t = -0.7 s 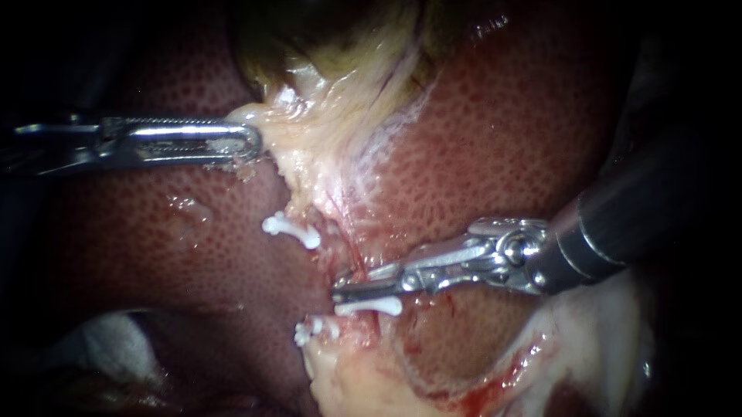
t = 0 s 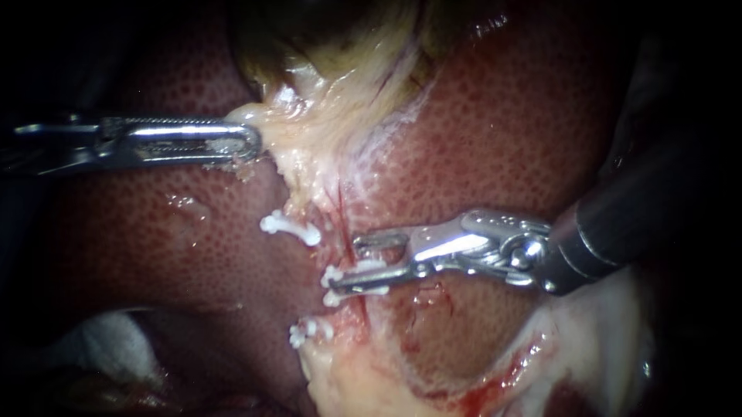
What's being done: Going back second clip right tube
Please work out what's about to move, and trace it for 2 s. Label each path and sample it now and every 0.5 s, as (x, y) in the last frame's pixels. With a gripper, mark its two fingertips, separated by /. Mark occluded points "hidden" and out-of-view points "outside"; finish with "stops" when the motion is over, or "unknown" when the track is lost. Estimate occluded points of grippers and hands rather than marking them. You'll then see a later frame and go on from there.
white surgical clip: (354, 272) (353, 273) (355, 275) (365, 275) (374, 275)
gallbladder with attached tubes: (333, 76) (332, 76) (333, 77) (342, 79) (351, 81)
left gripper: (255, 132)/(259, 146) (254, 133)/(257, 147) (257, 137)/(261, 150) (287, 154)/(290, 167) (335, 168)/(339, 182)
right gripper: (356, 242)/(332, 286) (398, 227)/(389, 280) (435, 214)/(439, 275) (451, 207)/(454, 270) (451, 207)/(454, 270)

